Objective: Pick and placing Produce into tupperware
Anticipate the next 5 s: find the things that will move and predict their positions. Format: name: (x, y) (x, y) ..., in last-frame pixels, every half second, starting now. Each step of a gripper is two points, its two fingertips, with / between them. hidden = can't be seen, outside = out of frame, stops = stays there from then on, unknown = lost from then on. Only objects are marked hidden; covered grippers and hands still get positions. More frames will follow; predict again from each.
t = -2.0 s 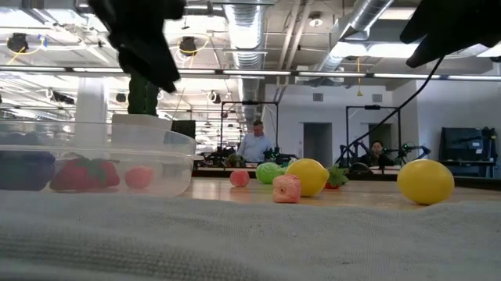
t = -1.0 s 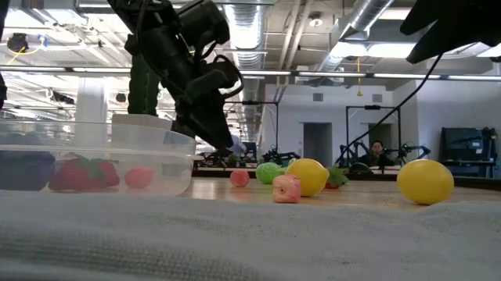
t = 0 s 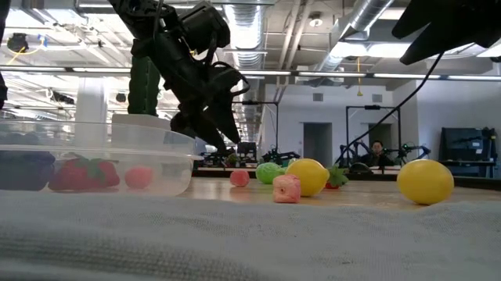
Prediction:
small pink fruit piece: (240, 178) (240, 178) (243, 178) (255, 178) stops
robot's left gripper: (227, 149)/(239, 142) (227, 150)/(241, 140) (225, 159)/(241, 148) (240, 170)/(256, 163) (247, 166)/(259, 159) (248, 163)/(253, 164) (247, 164)/(254, 163) (250, 162)/(257, 162) (251, 184)/(257, 186) (259, 178)/(266, 180) (261, 179)/(264, 180)
robot's right gripper: (395, 36)/(403, 62) (395, 36)/(403, 62) (395, 36)/(402, 62) (401, 38)/(407, 64) (395, 42)/(403, 66) (395, 40)/(402, 66) (386, 46)/(395, 68) (384, 47)/(393, 69) (387, 44)/(395, 67) (391, 46)/(399, 69) (385, 49)/(395, 70)

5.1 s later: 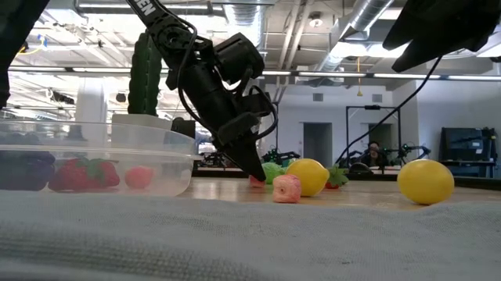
small pink fruit piece: (258, 180) (255, 162) (250, 129) (225, 77) (175, 57) (135, 59) (100, 80) (116, 112) (121, 127) (118, 131) (118, 146)
robot's left gripper: (261, 179)/(264, 180) (258, 176)/(261, 177) (254, 128)/(256, 127) (230, 78)/(231, 74) (182, 60)/(181, 54) (139, 53)/(138, 48) (110, 83)/(110, 78) (125, 114)/(124, 110) (132, 130)/(129, 128) (126, 136)/(121, 134) (128, 137)/(121, 133)
robot's right gripper: (385, 49)/(395, 70) (386, 48)/(396, 70) (390, 47)/(398, 70) (393, 44)/(401, 68) (393, 44)/(400, 68) (390, 47)/(395, 69) (391, 47)/(396, 68) (372, 53)/(380, 71) stops

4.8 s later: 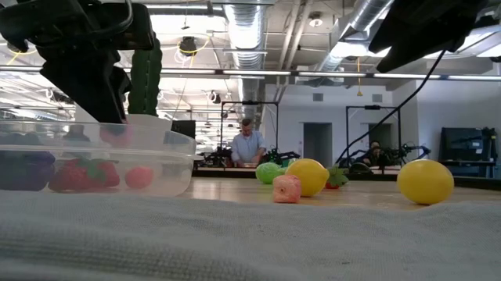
small pink fruit piece: (116, 133) (122, 164) (124, 176) stops
pink cylindrical fruit piece: (287, 189) (287, 189) (287, 189) (287, 189) (287, 189) (287, 189) (281, 189) (275, 189) stops
round pink fruit piece: (139, 177) (154, 177) (162, 177) stops
robot's left gripper: (127, 136)/(121, 133) (149, 111)/(143, 99) (152, 20)/(146, 1) (114, 0)/outside (105, 6)/outside (106, 11)/outside (107, 13)/outside stops
robot's right gripper: (372, 51)/(380, 71) (382, 53)/(386, 74) (333, 20)/(339, 53) (254, 87)/(280, 117) (278, 128)/(303, 146) (289, 142)/(306, 154) (282, 174)/(298, 180) (277, 192)/(293, 196) (265, 185)/(282, 192) stops

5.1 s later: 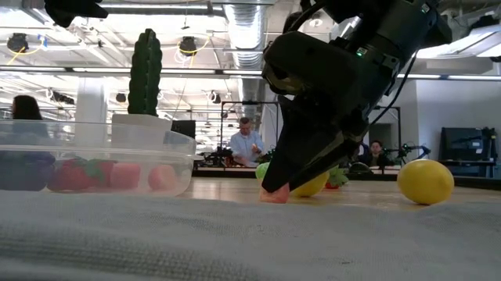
pink cylindrical fruit piece: (274, 189) (273, 189) (248, 164) (203, 80) (184, 76) (164, 100) (157, 139) (155, 177) (158, 178) stops
robot's left gripper: (107, 15)/(102, 1) (107, 15)/(102, 1) (107, 15)/(102, 1) (108, 15)/(102, 2) (108, 17)/(102, 5) (108, 17)/(103, 5) (108, 17)/(103, 5) (108, 18)/(104, 7) (109, 18)/(106, 8) (110, 19)/(107, 10) (109, 22)/(106, 13)
robot's right gripper: (268, 187)/(279, 192) (266, 186)/(277, 191) (241, 155)/(253, 163) (198, 72)/(209, 87) (177, 65)/(189, 81) (158, 94)/(171, 109) (147, 113)/(163, 129) (138, 101)/(165, 131) (229, 100)/(246, 115) (290, 127)/(308, 131) (297, 129)/(315, 131)

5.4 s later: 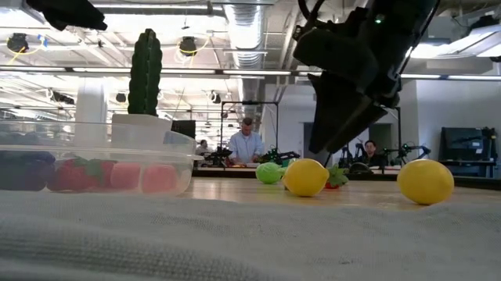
yellow lemon: (306, 177) (306, 177) (306, 177) (310, 178) (318, 178) (325, 179) (330, 179) (335, 179) stops
robot's right gripper: (313, 150)/(330, 150) (299, 153)/(320, 156) (286, 153)/(305, 158) (288, 160)/(306, 166) (281, 185)/(300, 192) (292, 190)/(309, 194) (309, 195)/(324, 197) (328, 200)/(340, 201) (330, 201)/(341, 202) (328, 202)/(341, 202) (324, 198)/(338, 200)

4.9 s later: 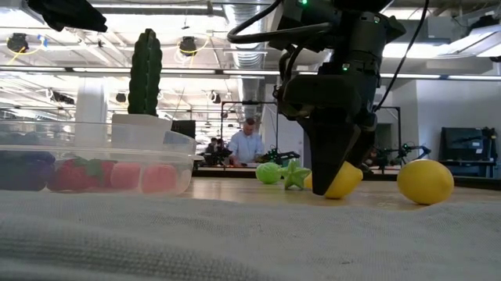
yellow lemon: (335, 179) (335, 179) (336, 179) (336, 179) (336, 179) (335, 177) (321, 165) (269, 111) (213, 65) (170, 77) (147, 99)
robot's right gripper: (325, 199)/(338, 200) (322, 195)/(336, 197) (321, 193)/(336, 196) (320, 192)/(335, 195) (320, 191)/(334, 194) (320, 190)/(335, 194) (306, 175)/(321, 184) (254, 116)/(270, 136) (190, 48)/(208, 80) (138, 60)/(161, 92) (121, 83)/(145, 116)

